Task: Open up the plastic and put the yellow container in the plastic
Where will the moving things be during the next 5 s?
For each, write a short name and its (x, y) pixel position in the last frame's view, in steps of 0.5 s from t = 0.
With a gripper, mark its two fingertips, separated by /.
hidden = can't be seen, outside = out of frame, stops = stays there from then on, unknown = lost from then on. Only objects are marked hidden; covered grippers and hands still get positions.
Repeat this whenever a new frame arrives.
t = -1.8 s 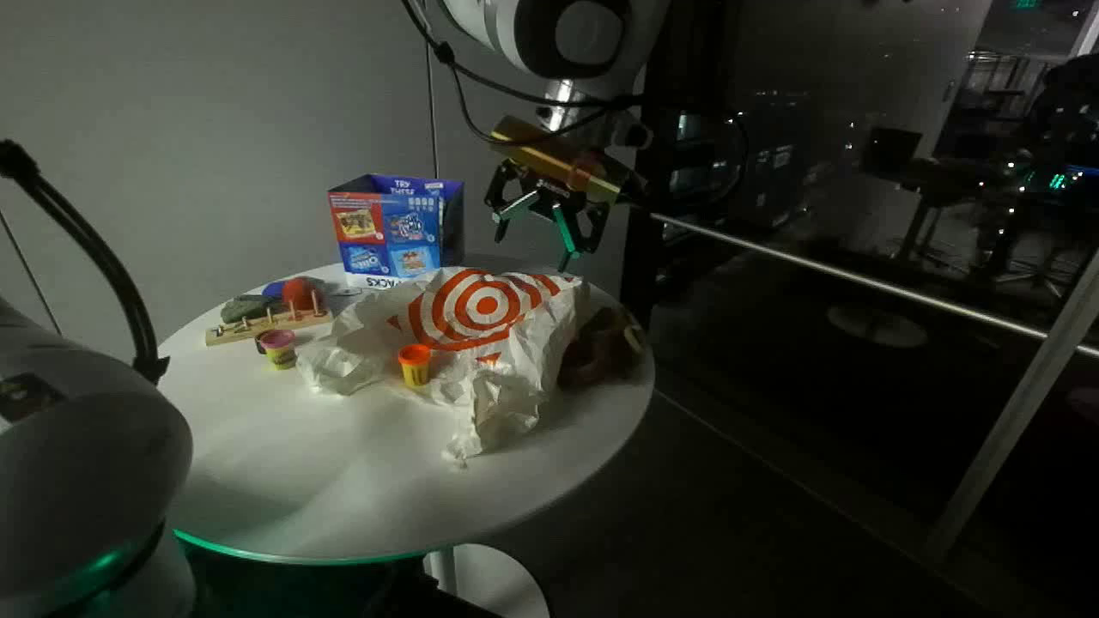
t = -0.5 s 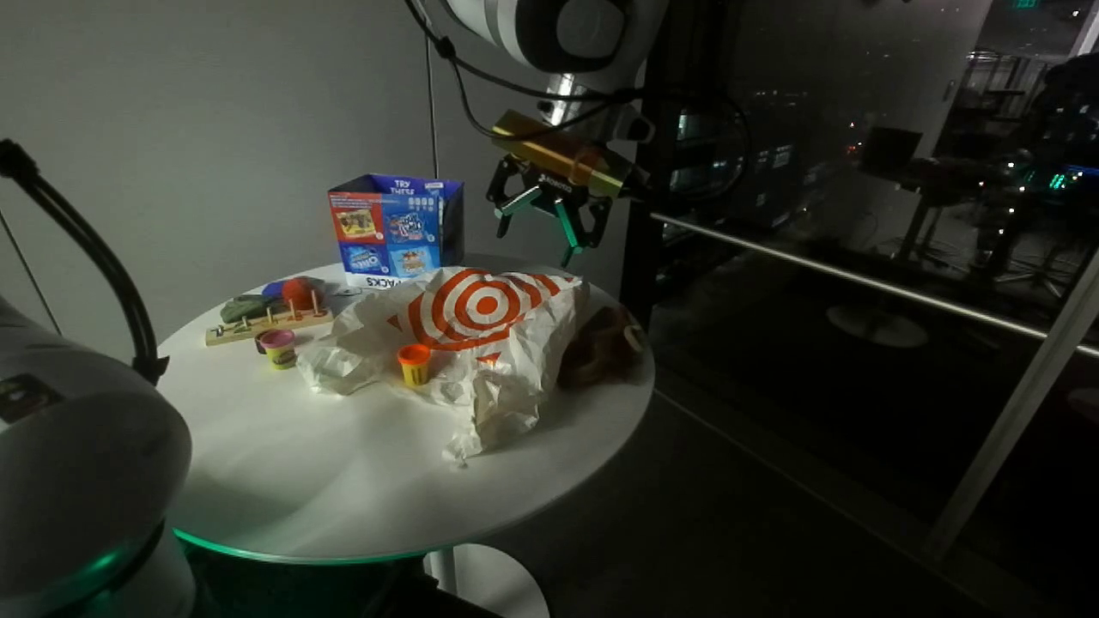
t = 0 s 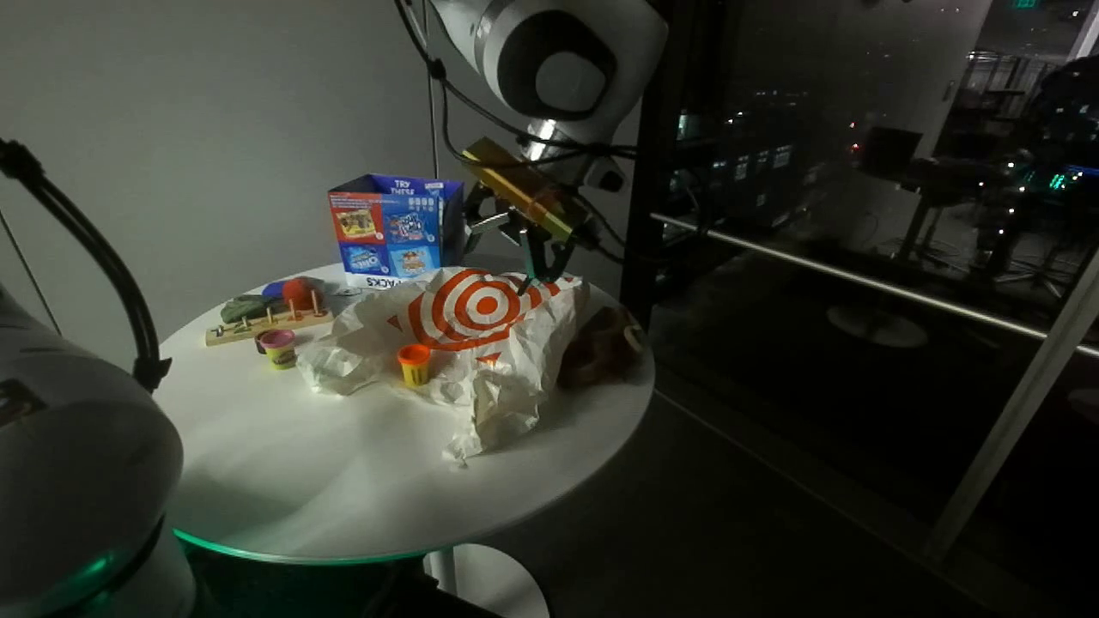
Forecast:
gripper: (522, 294)/(472, 257) (455, 319)/(425, 273) (415, 360)/(406, 314) (429, 388)/(429, 344) (449, 398)/(452, 356) (474, 396)/(477, 355) (471, 394)/(473, 373) (479, 382)/(479, 379) (491, 344)/(491, 341) (493, 315)/(493, 312) (485, 280)/(485, 279)

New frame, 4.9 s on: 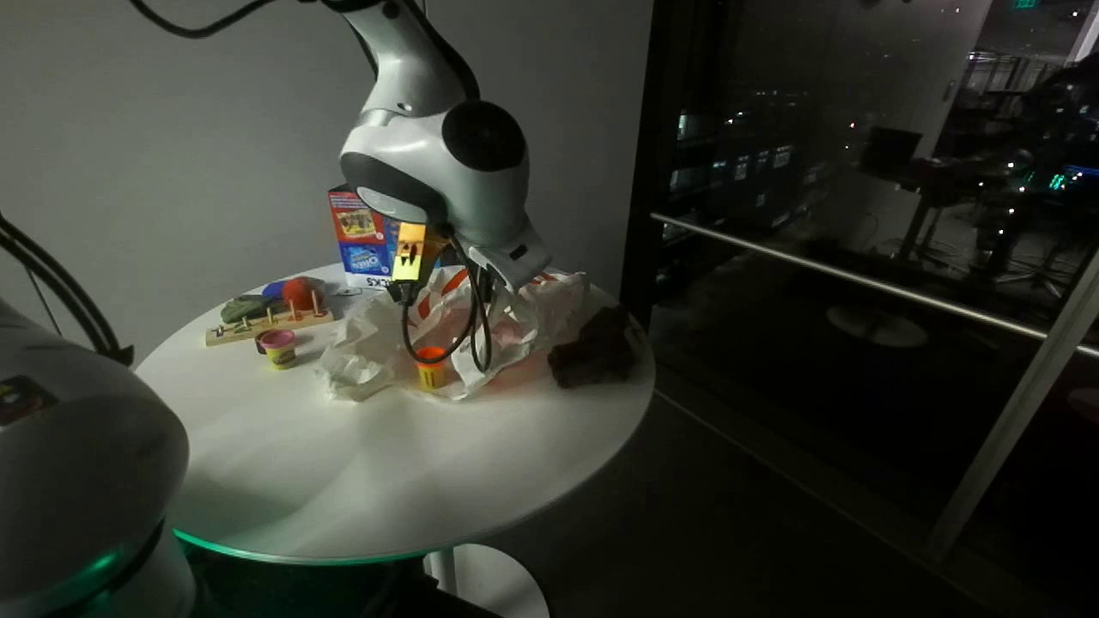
gripper: (485, 285)/(485, 284) (468, 266)/(469, 259) (413, 258)/(417, 216) (399, 262)/(403, 204) (345, 270)/(347, 207) (245, 297)/(229, 234) (211, 333)/(165, 284) (208, 336)/(143, 308) (238, 340)/(170, 335) (283, 345)/(222, 347) (298, 338)/(238, 343)

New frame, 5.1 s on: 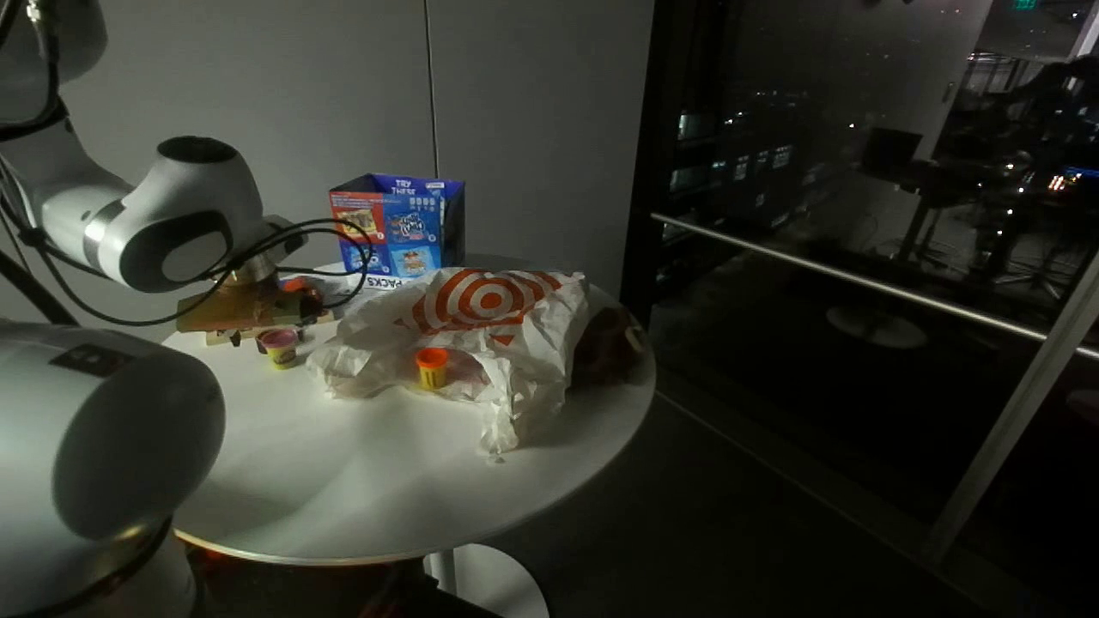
yellow container with pink lid: (278, 348) (278, 348) (277, 348) (294, 342) (345, 324) (397, 305) (383, 258) (386, 273) (400, 329) (415, 348) (421, 363)
gripper: (299, 336)/(240, 342) (293, 340)/(234, 346) (299, 348)/(241, 358) (296, 338)/(265, 344) (331, 321)/(304, 326) (410, 302)/(385, 307) (394, 255)/(368, 257) (400, 269)/(375, 268) (419, 329)/(396, 328) (426, 344)/(405, 343) (438, 366)/(416, 362)

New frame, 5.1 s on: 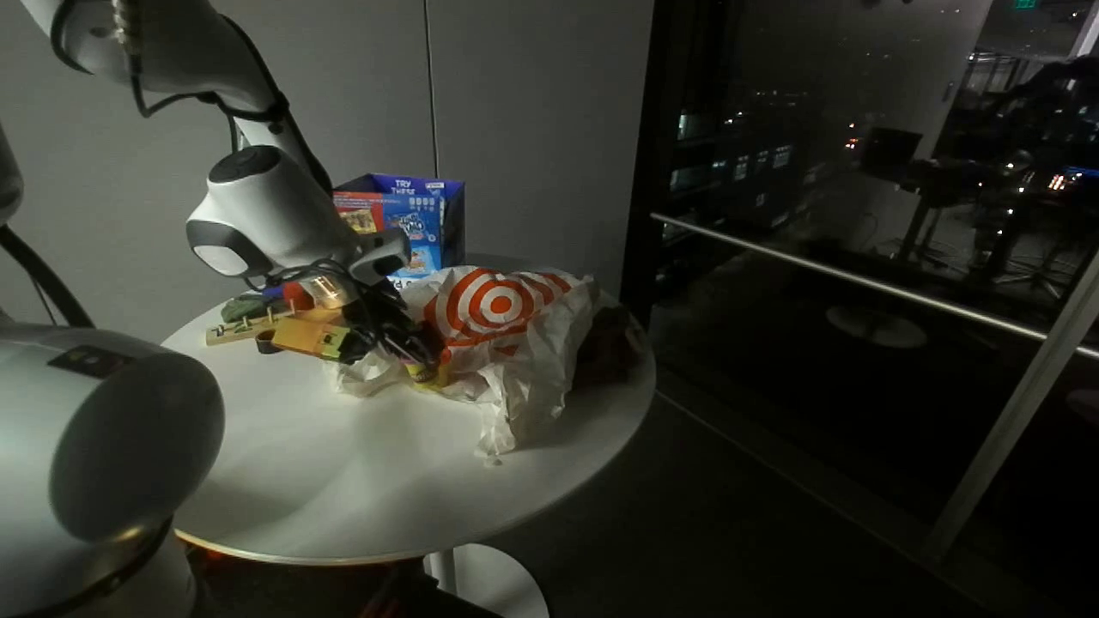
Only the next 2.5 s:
yellow container with pink lid: (421, 366) (426, 372) (436, 373) (443, 371) (455, 376) (465, 379)
gripper: (437, 368)/(416, 364) (441, 373)/(420, 370) (451, 365)/(430, 364) (455, 368)/(434, 367) (466, 362)/(438, 361) (467, 362)/(435, 362)

